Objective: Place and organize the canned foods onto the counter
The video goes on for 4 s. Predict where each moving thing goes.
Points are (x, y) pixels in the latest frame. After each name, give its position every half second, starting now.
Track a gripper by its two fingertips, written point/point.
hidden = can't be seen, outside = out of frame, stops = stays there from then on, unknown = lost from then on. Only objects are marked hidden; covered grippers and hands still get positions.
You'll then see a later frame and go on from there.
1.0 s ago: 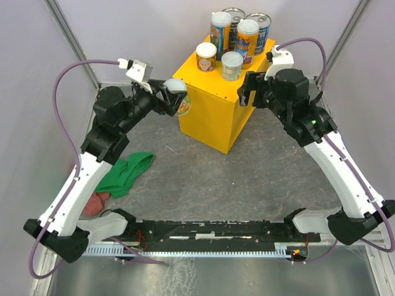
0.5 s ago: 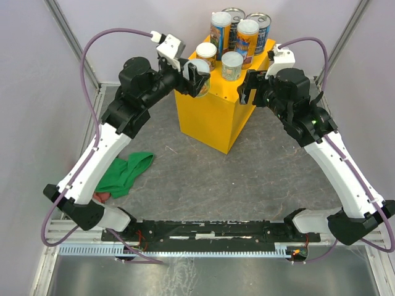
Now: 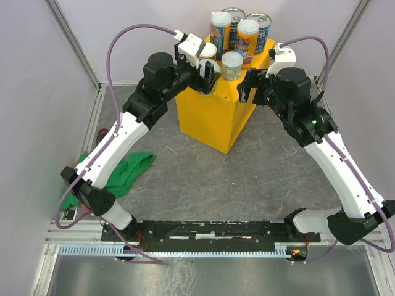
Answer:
robot's left gripper: (202, 61)/(220, 73) (204, 57)/(222, 68) (203, 55)/(222, 65) (202, 54)/(221, 64) (201, 54)/(221, 63) (198, 52)/(221, 62) (174, 42)/(201, 46) (119, 88)/(141, 79) (115, 134)/(134, 124)
robot's right gripper: (239, 86)/(262, 84) (239, 86)/(262, 84) (239, 86)/(262, 84) (239, 86)/(262, 84) (239, 86)/(262, 84) (239, 86)/(262, 84) (241, 83)/(266, 82) (264, 93)/(290, 97) (272, 113)/(296, 120)

